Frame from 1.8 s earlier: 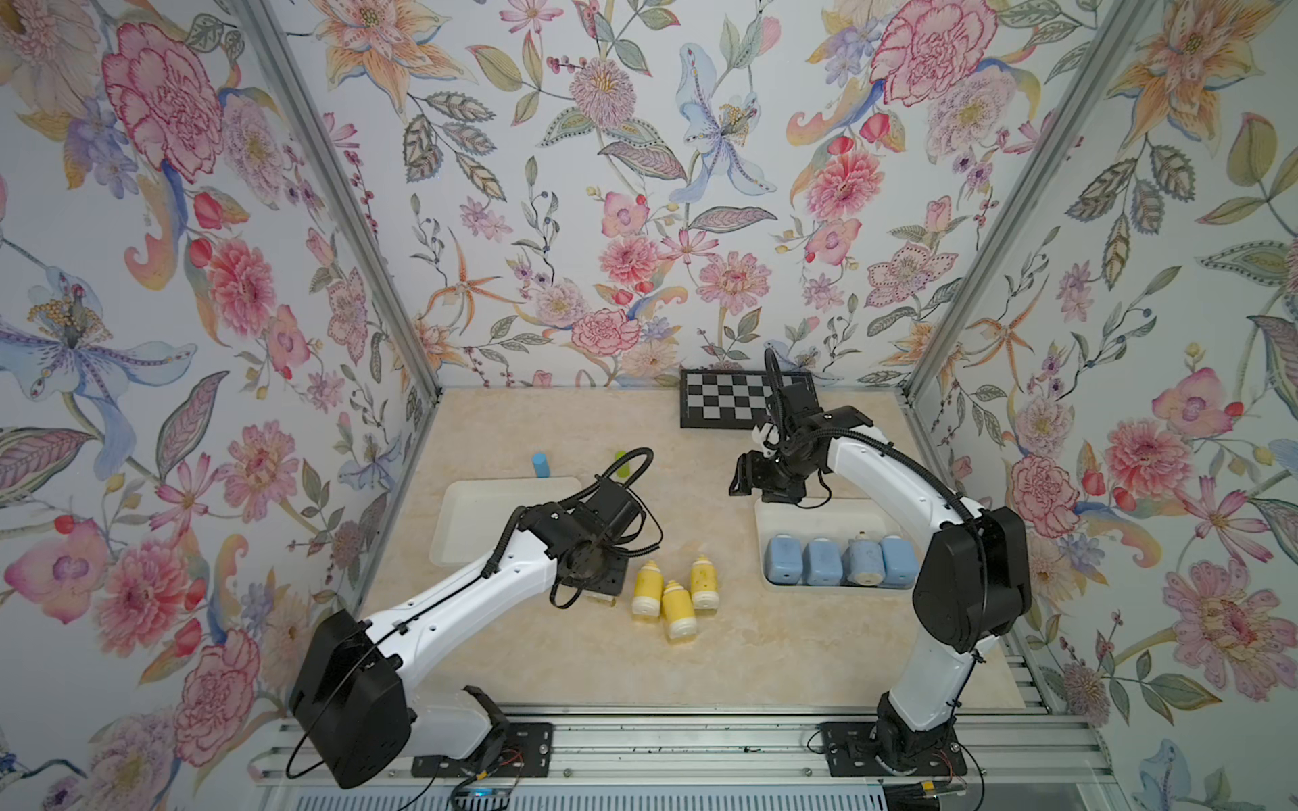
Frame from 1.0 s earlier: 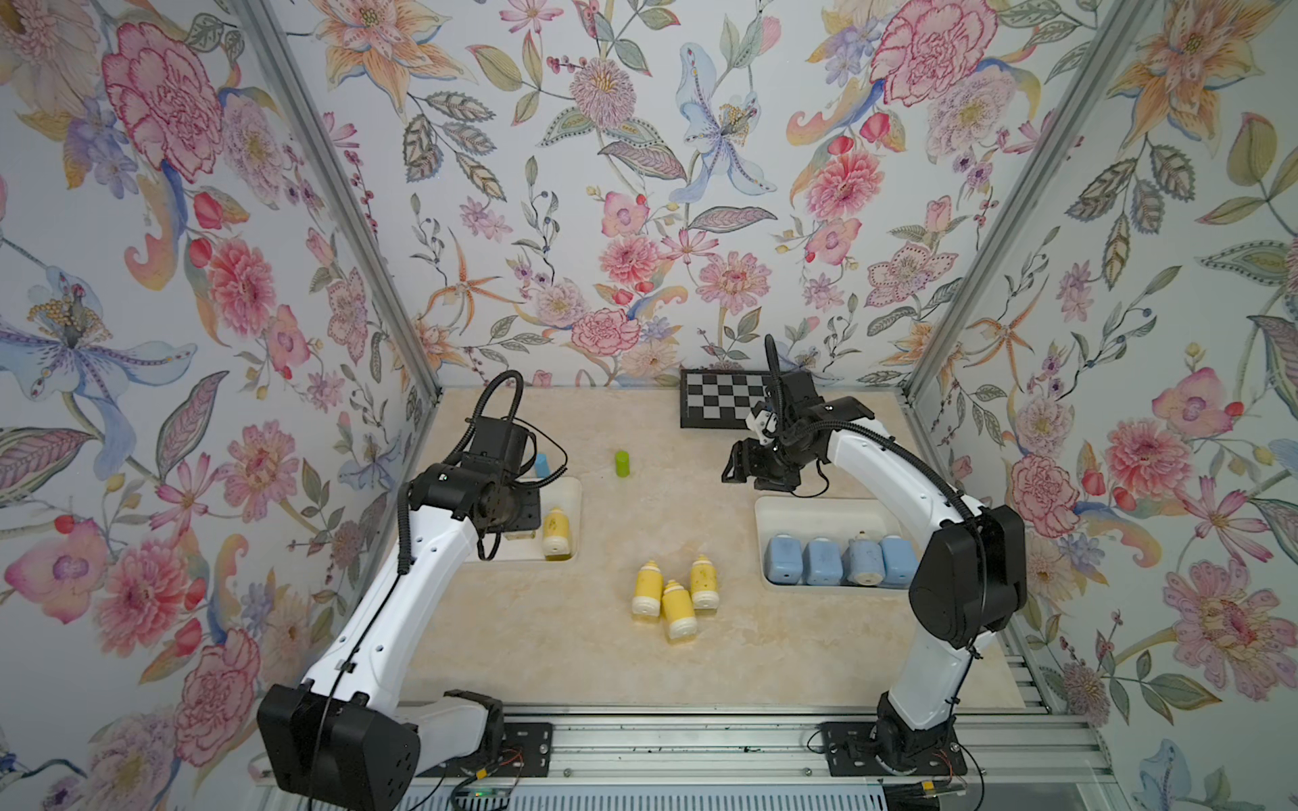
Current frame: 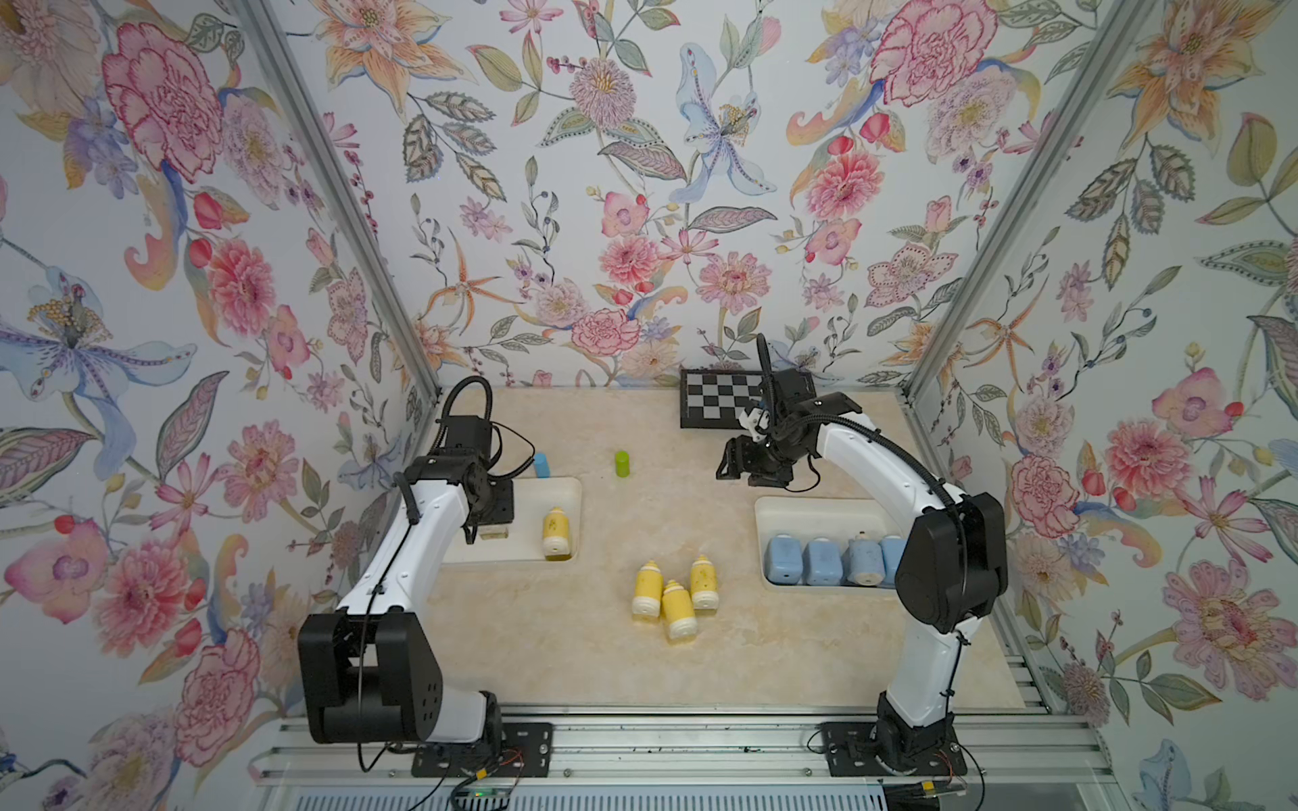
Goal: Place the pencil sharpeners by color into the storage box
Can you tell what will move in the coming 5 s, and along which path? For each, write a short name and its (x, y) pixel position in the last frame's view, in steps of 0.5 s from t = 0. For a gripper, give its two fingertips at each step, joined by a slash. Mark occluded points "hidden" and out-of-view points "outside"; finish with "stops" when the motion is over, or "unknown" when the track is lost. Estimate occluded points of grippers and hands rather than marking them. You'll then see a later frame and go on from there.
yellow pencil sharpener: (495, 519) (499, 521) (507, 529) (517, 532) (524, 533) (527, 535) (527, 535) (527, 535) (527, 535) (526, 535) hidden
robot's left gripper: (477, 513)/(504, 510) (482, 516)/(508, 514) (493, 529)/(518, 526) (503, 526)/(528, 523) (515, 529)/(540, 527) (517, 533)/(541, 531) (517, 534)/(541, 532) (516, 535)/(540, 533) (514, 535)/(541, 533) (509, 531)/(542, 529) (499, 521)/(537, 519)

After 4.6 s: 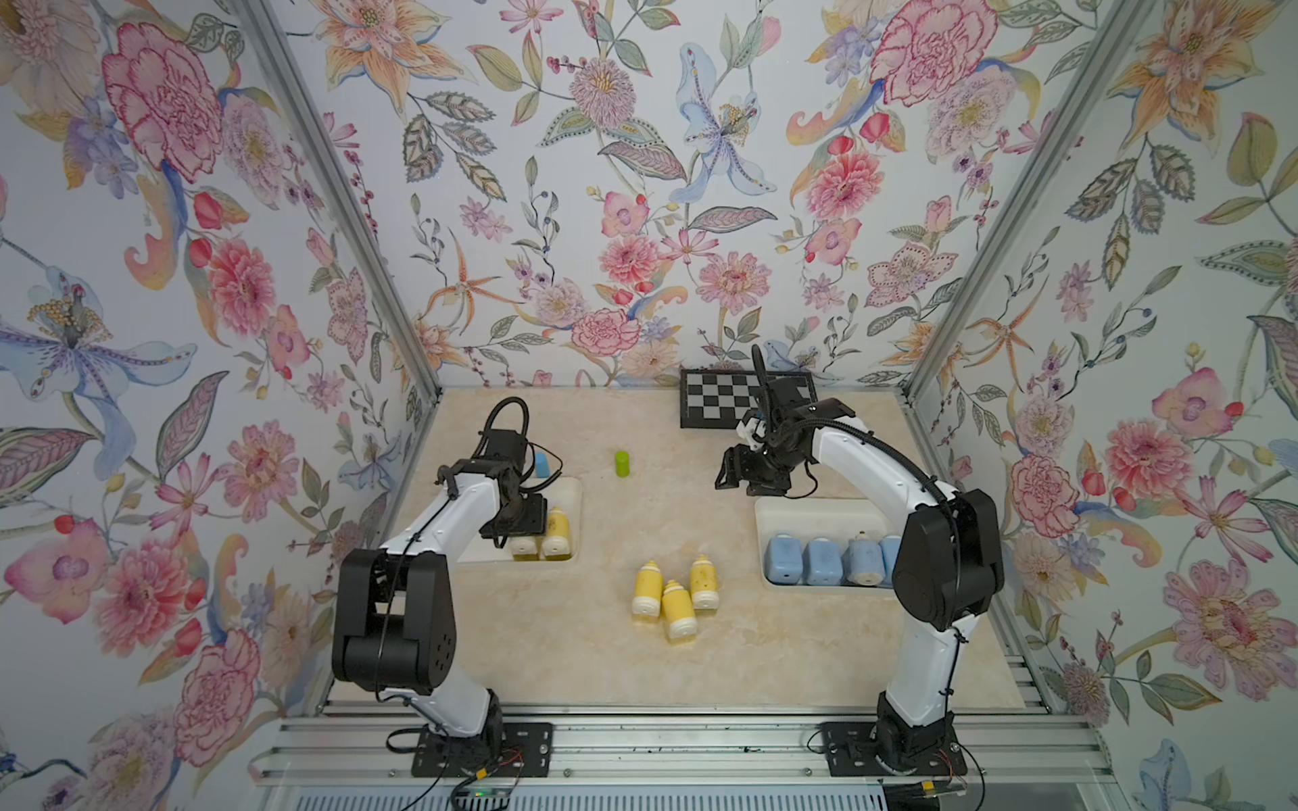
robot's left gripper: (507, 530)/(541, 528) (496, 517)/(534, 515) (481, 495)/(523, 489) (541, 548)/(581, 545) (599, 570)/(637, 573) (622, 572)/(660, 578) (627, 577)/(662, 584) (630, 584)/(662, 591) (631, 587)/(659, 594) (630, 590)/(656, 597) (620, 587)/(645, 594)

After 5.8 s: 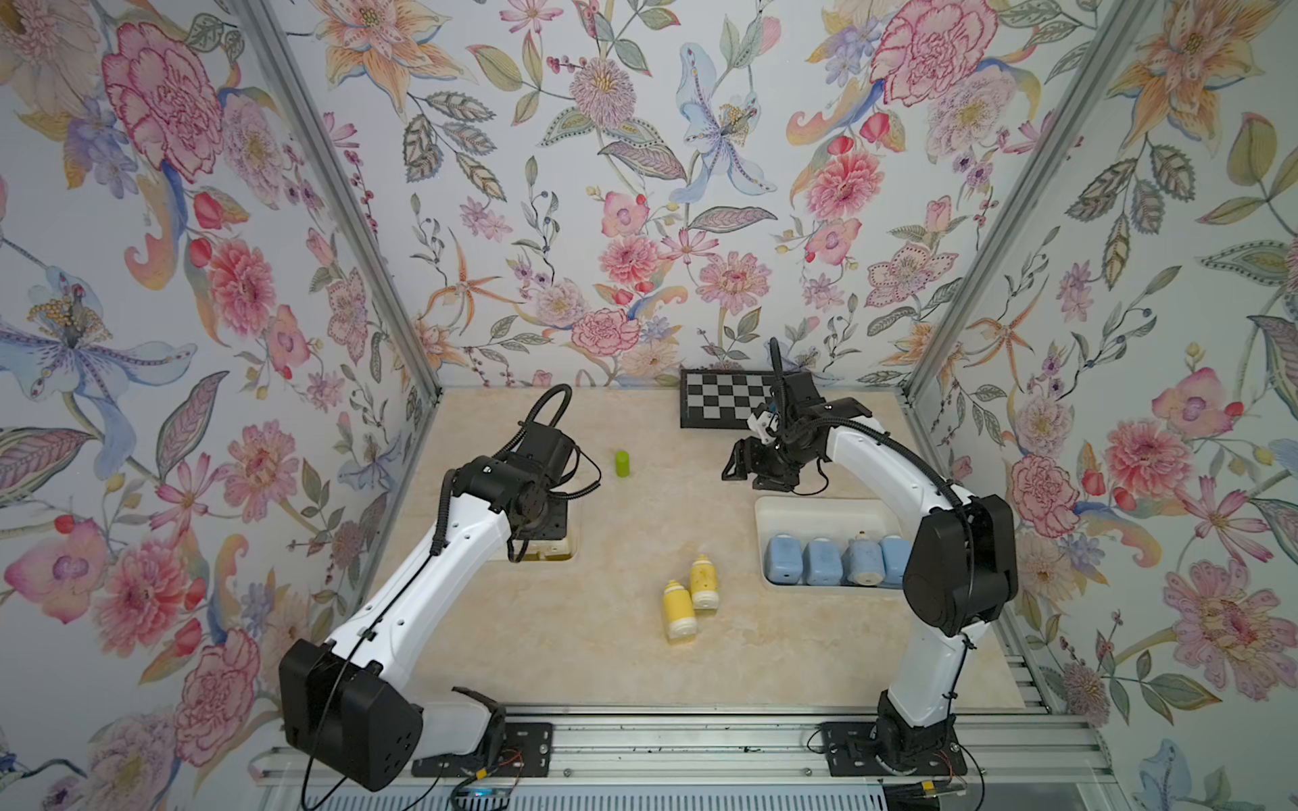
robot's left gripper: (523, 524)/(552, 524) (484, 508)/(513, 507) (466, 499)/(494, 499) (475, 521)/(501, 520) (479, 528)/(504, 527) (481, 533)/(506, 531) (481, 538)/(506, 535) (481, 538)/(506, 535) (483, 538)/(508, 534) (479, 539)/(509, 535) (456, 512)/(490, 508)

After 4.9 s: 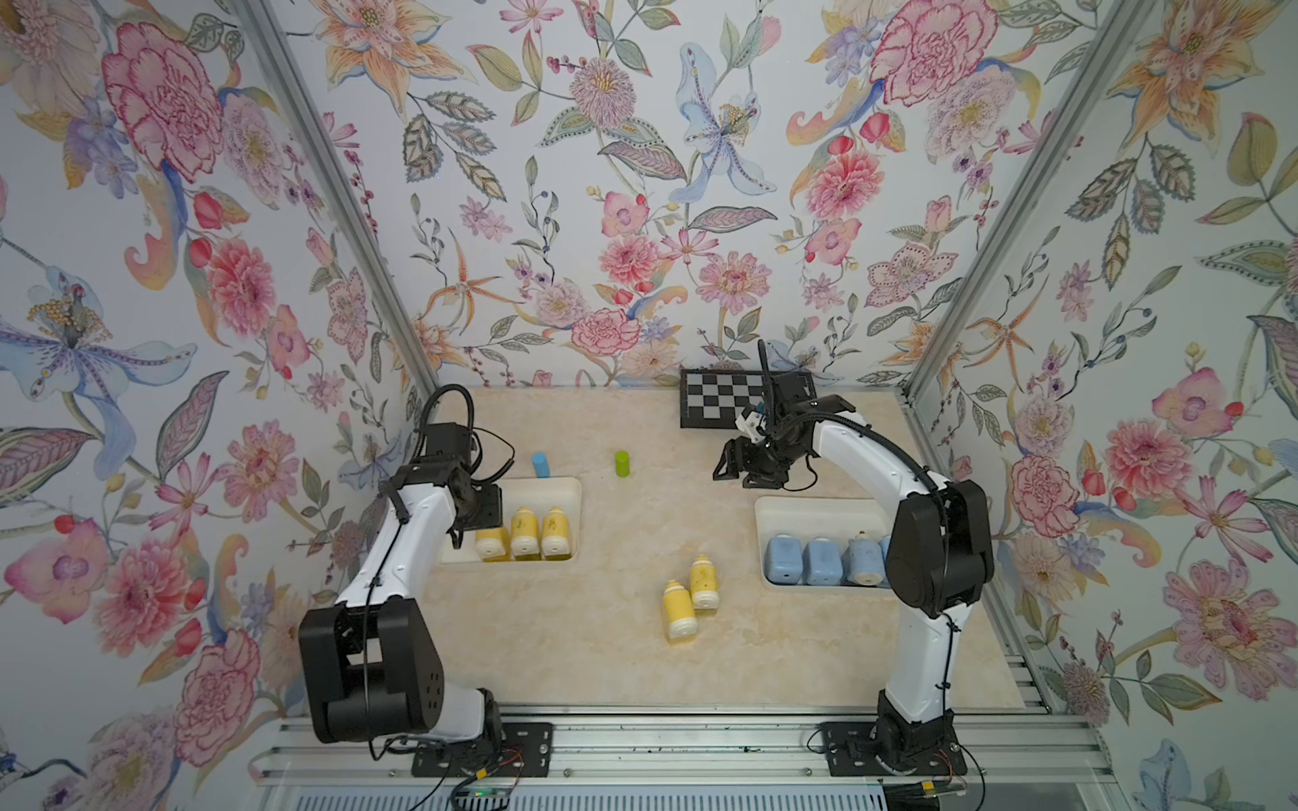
robot's left gripper: (463, 519)/(496, 515) (453, 520)/(490, 511) (567, 560)/(603, 555) (646, 577)/(684, 577) (666, 591)/(701, 594) (663, 603)/(698, 607) (666, 612)/(695, 616) (649, 616)/(676, 619) (598, 589)/(627, 588) (524, 546)/(554, 539) (475, 507)/(505, 500)
robot's right gripper: (715, 477)/(742, 484) (715, 476)/(743, 484) (718, 476)/(747, 484) (748, 483)/(777, 493) (761, 486)/(790, 496) (762, 489)/(791, 499) (761, 490)/(790, 500) (761, 492)/(790, 502) (759, 490)/(787, 500) (738, 471)/(764, 481) (720, 448)/(745, 457)

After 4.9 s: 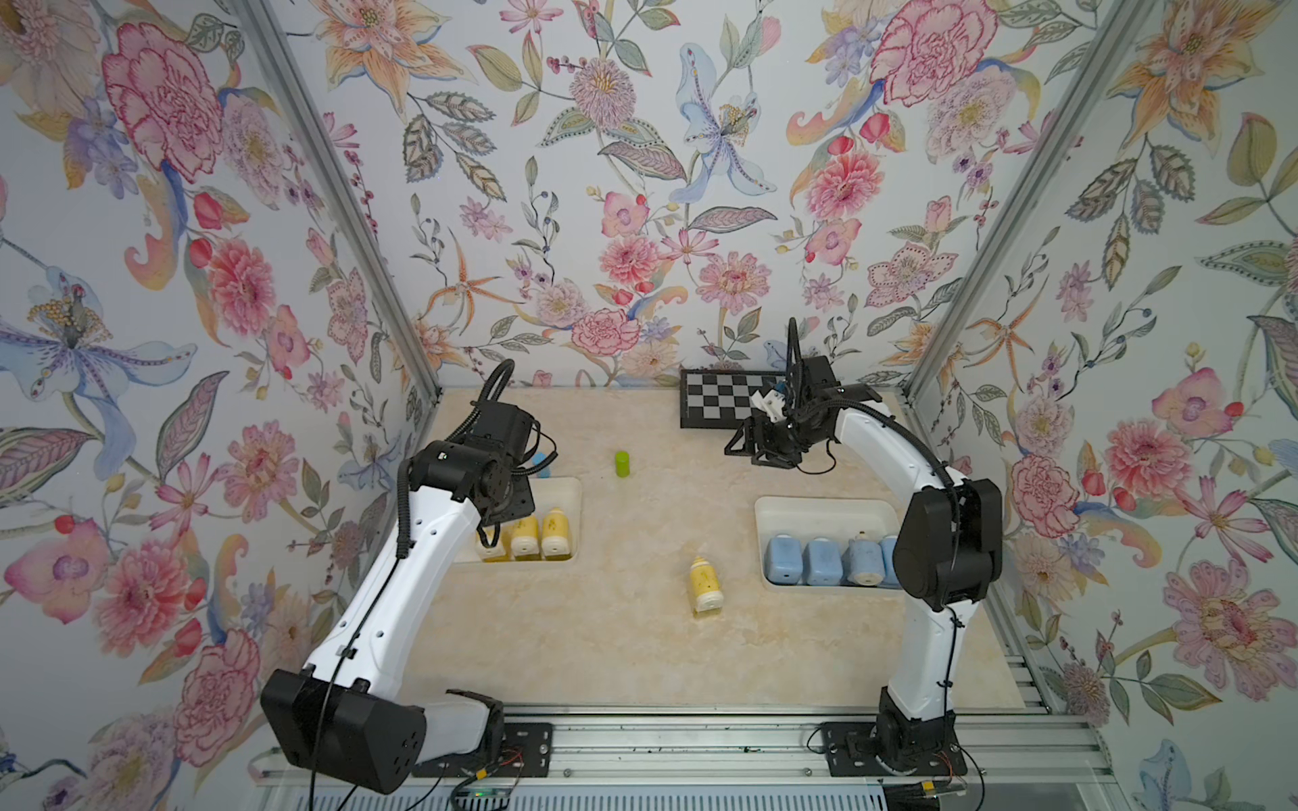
robot's left gripper: (483, 511)/(512, 503) (462, 503)/(491, 497) (456, 500)/(486, 496) (443, 515)/(471, 510) (434, 510)/(463, 507) (435, 522)/(463, 520) (438, 530)/(466, 527) (444, 537)/(470, 534) (442, 540)/(469, 537) (447, 541)/(473, 537) (454, 539)/(479, 535)

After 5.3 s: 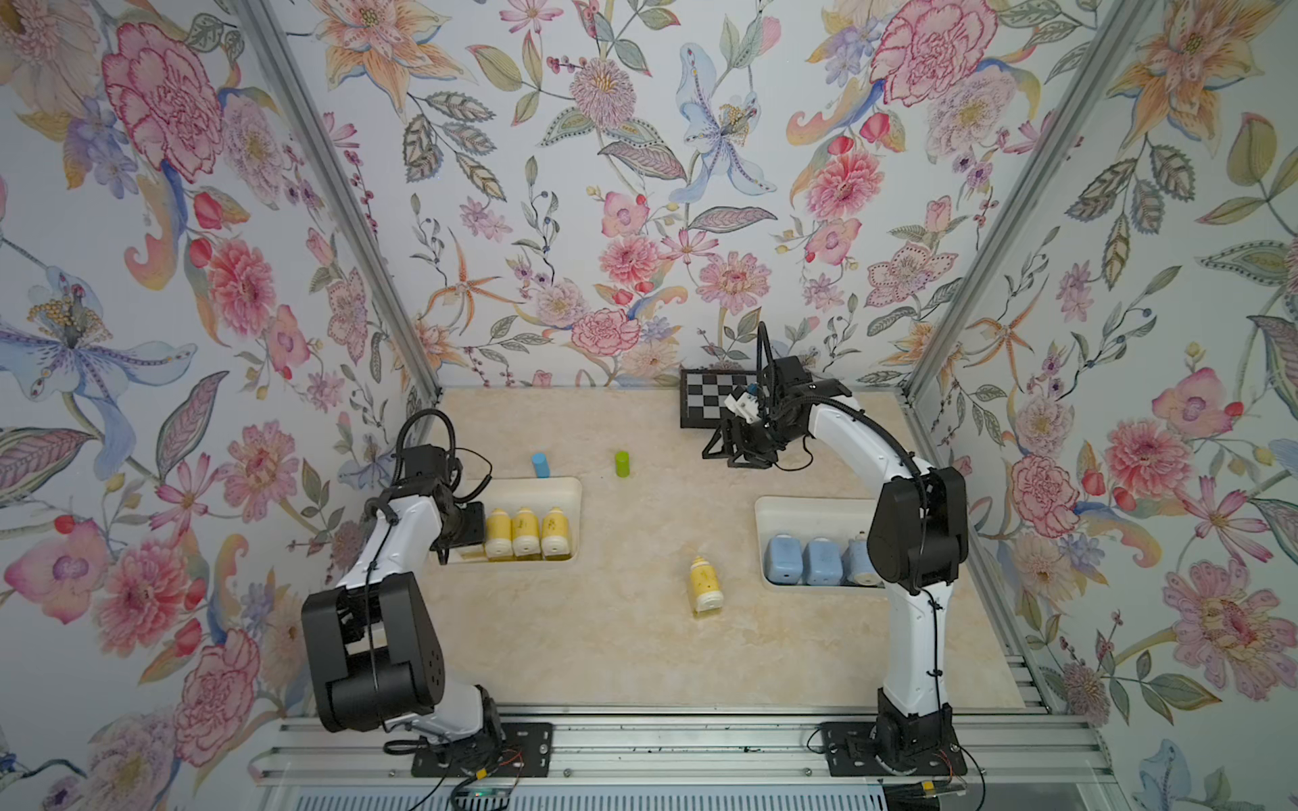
robot's left gripper: (457, 536)/(482, 532) (461, 541)/(486, 537) (459, 541)/(489, 536) (453, 534)/(485, 529) (451, 532)/(484, 526) (448, 523)/(481, 516) (482, 511)/(510, 504) (520, 514)/(545, 509) (557, 516)/(582, 512) (638, 541)/(669, 540) (688, 551)/(723, 552)
robot's right gripper: (703, 456)/(727, 464) (703, 456)/(727, 464) (703, 456)/(727, 464) (703, 456)/(727, 464) (703, 456)/(726, 464) (703, 456)/(726, 465) (702, 456)/(726, 465) (701, 456)/(725, 465) (702, 456)/(726, 465) (730, 458)/(758, 466) (750, 464)/(779, 473)

